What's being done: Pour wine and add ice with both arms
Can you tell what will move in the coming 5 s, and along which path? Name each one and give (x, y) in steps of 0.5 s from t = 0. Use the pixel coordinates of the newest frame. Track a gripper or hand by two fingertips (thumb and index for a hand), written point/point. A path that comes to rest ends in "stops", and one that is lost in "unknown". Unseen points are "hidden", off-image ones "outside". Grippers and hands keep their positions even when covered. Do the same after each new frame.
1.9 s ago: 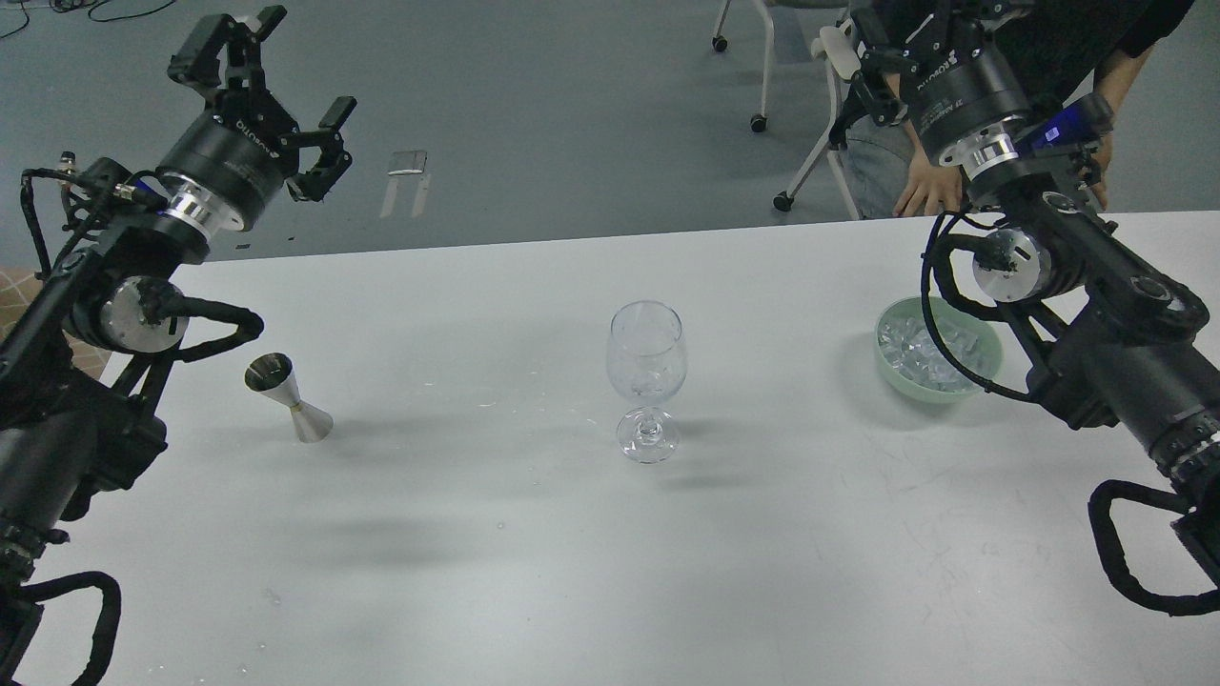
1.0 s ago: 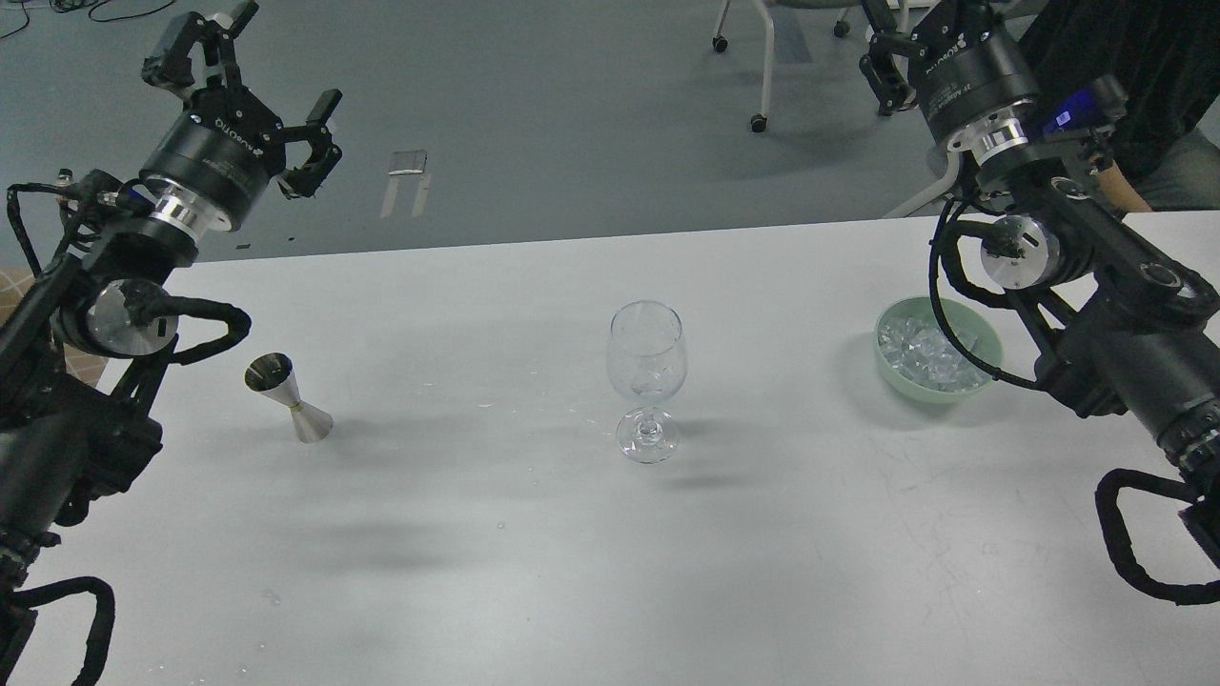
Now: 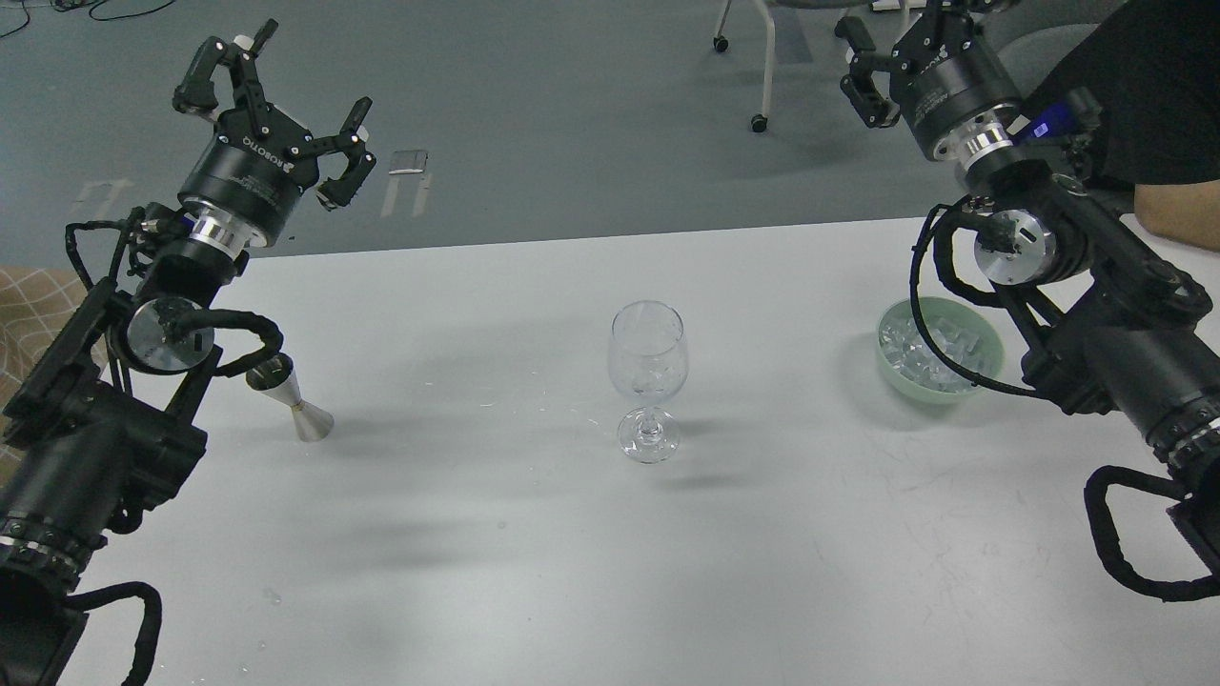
robot's left gripper: (273, 27)/(361, 97) (268, 30)/(357, 98) (271, 31)/(359, 101) (268, 34)/(354, 106) (248, 19)/(338, 92) (215, 55)/(306, 129) (122, 214)/(224, 271) (150, 353)/(246, 399) (233, 411)/(314, 441) (233, 386)/(312, 412) (253, 368)/(323, 391)
robot's right gripper: outside/(849, 21) outside/(837, 28) outside/(832, 23) outside/(832, 26) outside/(826, 24) outside/(828, 31) outside/(828, 28) outside/(830, 41) outside/(829, 44) outside/(808, 56) outside/(809, 54)

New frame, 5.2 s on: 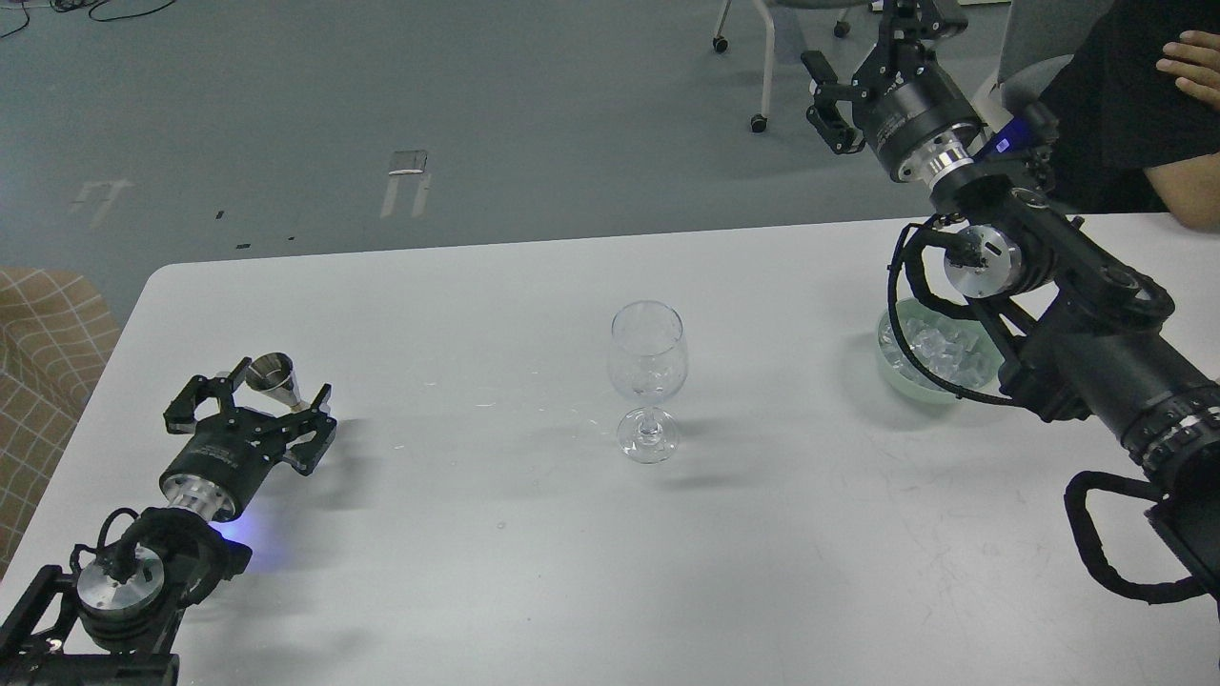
metal jigger: (290, 396) (288, 394) (299, 385) (303, 351) (327, 275) (384, 229) (445, 234) (503, 256) (541, 260) (572, 261) (571, 257)
human hand on the right: (1182, 34)/(1165, 48) (1214, 53)/(1208, 69) outside outside outside outside outside outside outside outside outside
robot's left gripper: (258, 362)/(316, 381) (275, 363)/(308, 374) (311, 366)/(313, 367) (313, 340)/(313, 340) (338, 252)/(338, 252) (407, 209)/(407, 209) (469, 211)/(469, 211) (533, 239)/(533, 239) (568, 236)/(568, 236) (596, 242)/(596, 242) (590, 240)/(590, 240)
robot's right gripper: outside/(810, 54) outside/(813, 52) outside/(813, 51) outside/(813, 50) outside/(812, 52) outside/(811, 60) outside/(851, 78) (911, 14)/(856, 94) stops

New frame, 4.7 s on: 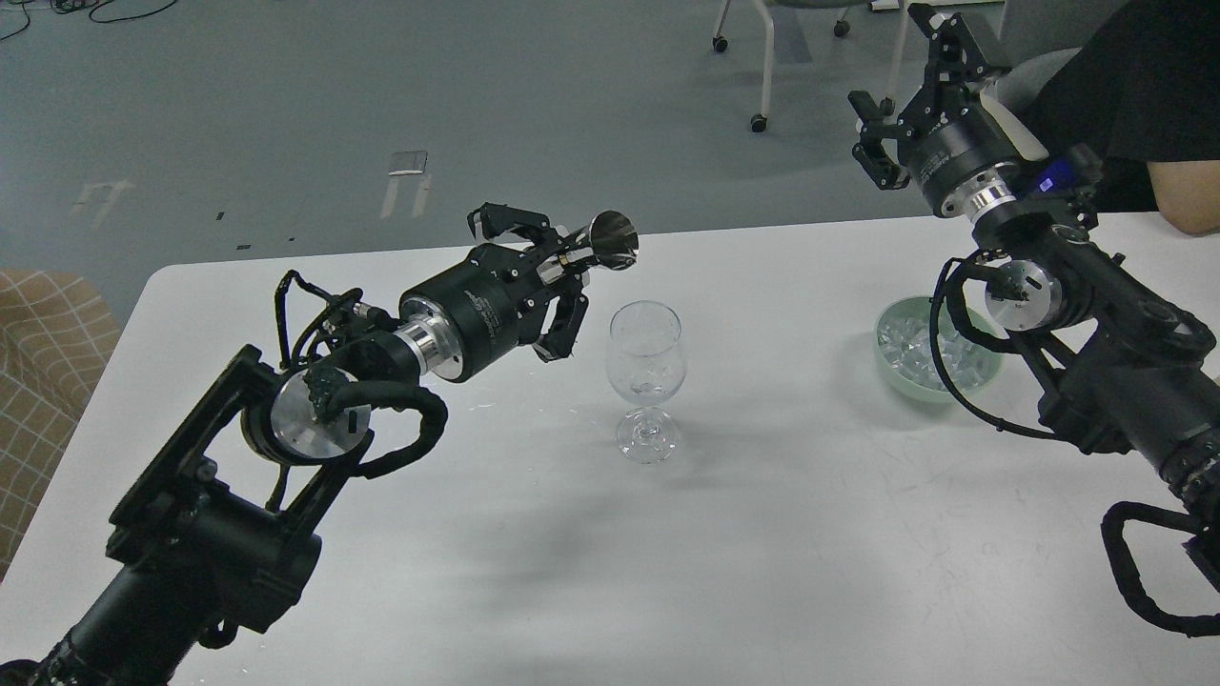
metal jigger: (570, 257) (572, 257) (574, 257) (576, 255) (577, 250) (577, 244) (580, 240) (546, 218) (417, 207) (366, 293) (350, 351)
robot's left gripper: (591, 240)/(591, 240) (591, 241)/(591, 241) (583, 236)/(583, 236) (586, 235)/(586, 235) (587, 228)/(587, 228) (581, 219)/(581, 219) (588, 213)/(588, 213) (591, 205)/(591, 205) (445, 190)/(445, 190) (364, 288)/(364, 288) (356, 348)/(367, 353)
robot's right gripper: (913, 15)/(856, 95) (910, 15)/(854, 95) (910, 16)/(854, 95) (911, 15)/(855, 95) (911, 17)/(855, 97) (910, 21)/(854, 100) (911, 21)/(854, 99) (911, 21)/(855, 100) (910, 23)/(854, 101) (905, 29)/(850, 107) (905, 39)/(851, 116)

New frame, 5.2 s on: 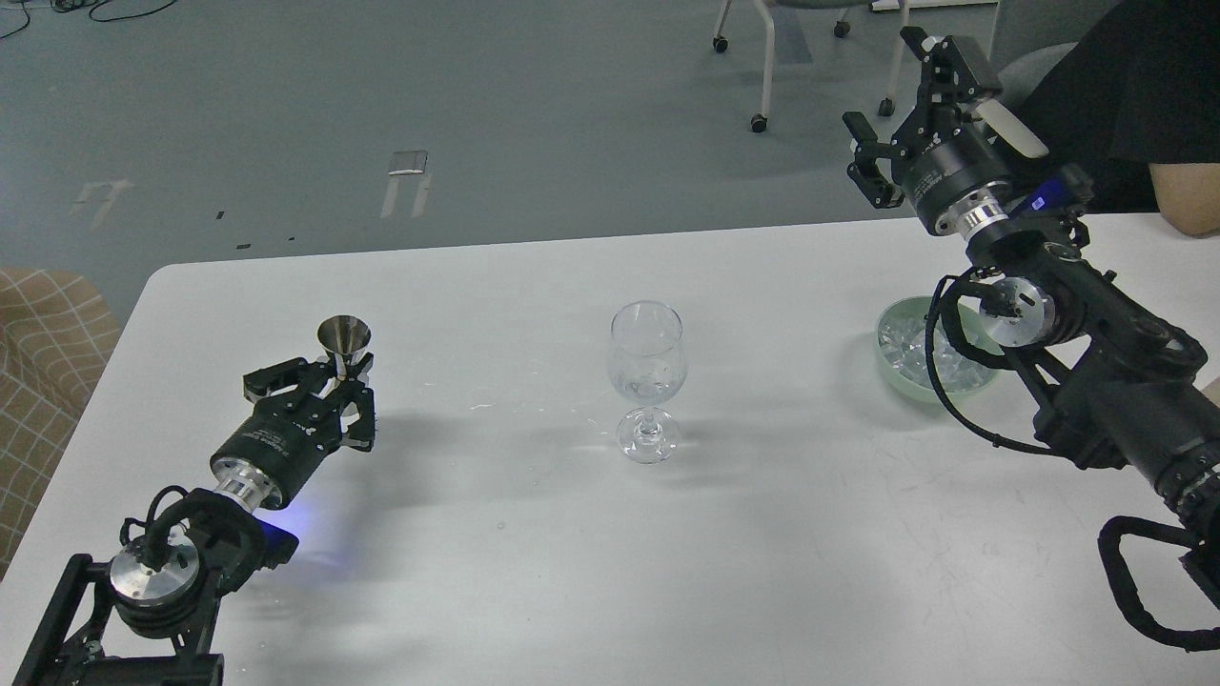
metal jigger: (347, 362) (343, 385) (341, 391) stops
robot's left gripper: (349, 348)/(366, 356) (343, 363)/(367, 374) (334, 364)/(366, 380) (306, 365)/(377, 401) (283, 376)/(354, 417) (162, 382)/(245, 426) outside/(72, 231) (115, 107)/(201, 173) (167, 115)/(248, 179) (190, 117)/(269, 181) (200, 120)/(279, 183)
robot's right gripper: (905, 39)/(851, 116) (904, 39)/(850, 116) (904, 41)/(850, 118) (904, 42)/(850, 119) (904, 41)/(850, 118) (904, 40)/(850, 117) (903, 23)/(849, 103) (919, 36)/(894, 116) (983, 158)/(1042, 165) (956, 295)/(1023, 265) (905, 343)/(962, 315)

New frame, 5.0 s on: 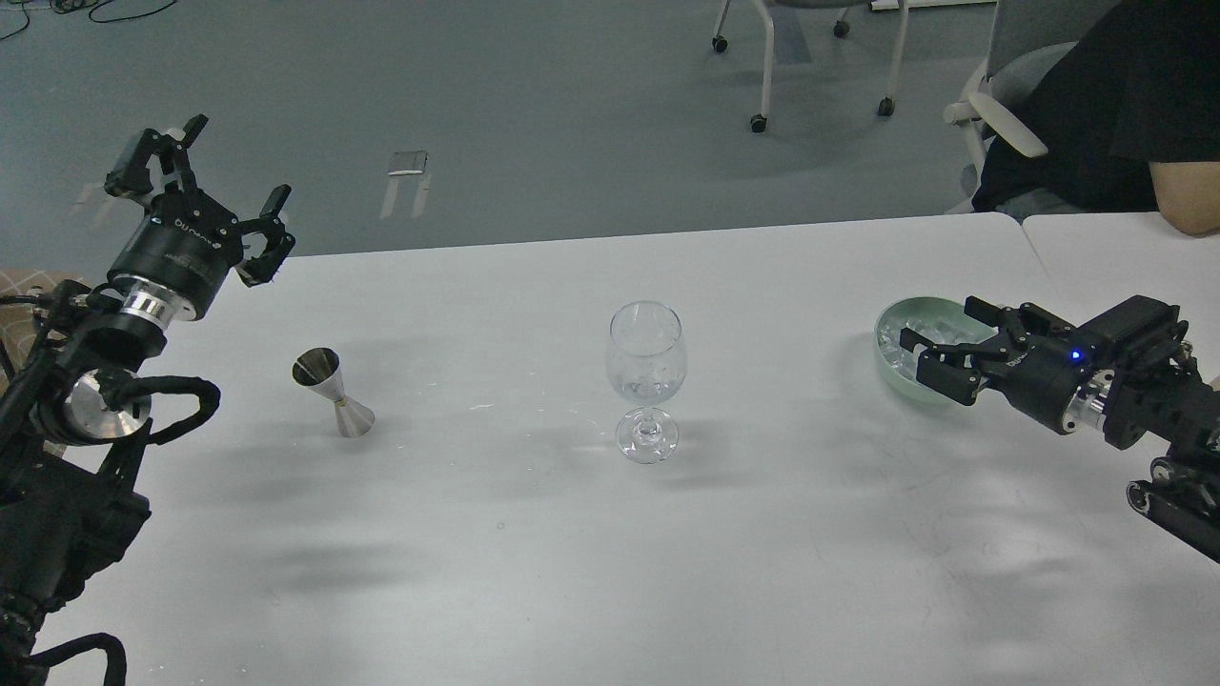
clear ice cube: (925, 339) (925, 339) (925, 339) (925, 339) (925, 339) (925, 339) (925, 339) (921, 332) (892, 267) (863, 201) (739, 213)
robot's right gripper: (904, 343)/(961, 315) (897, 344)/(944, 319) (904, 348)/(948, 326) (911, 350)/(948, 330) (912, 352)/(947, 333) (911, 352)/(943, 334) (911, 354)/(939, 339) (914, 351)/(932, 341) (927, 312)/(934, 308) (862, 214)/(869, 208) (692, 232)/(697, 225)

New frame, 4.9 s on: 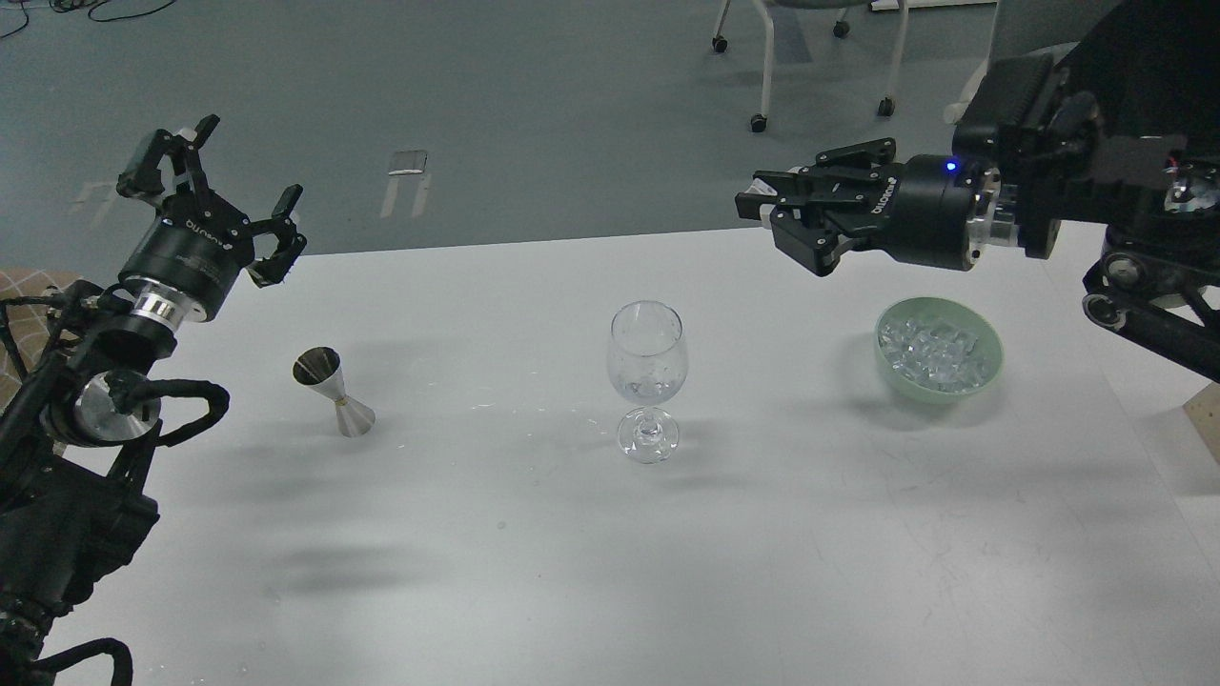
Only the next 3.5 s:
clear ice cube: (761, 196) (689, 252) (641, 294) (631, 315) (642, 378) stops
robot's left gripper: (212, 120)/(290, 183) (213, 119)/(291, 183) (213, 119)/(292, 182) (213, 119)/(292, 182) (212, 119)/(291, 182) (211, 116)/(290, 180) (213, 116)/(290, 180) (238, 109)/(307, 176)
robot's right gripper: (736, 212)/(742, 205) (639, 270)/(644, 262) (626, 314)/(632, 305) (618, 342)/(628, 324) (617, 343)/(635, 311) (603, 254)/(650, 195) outside outside/(740, 56)

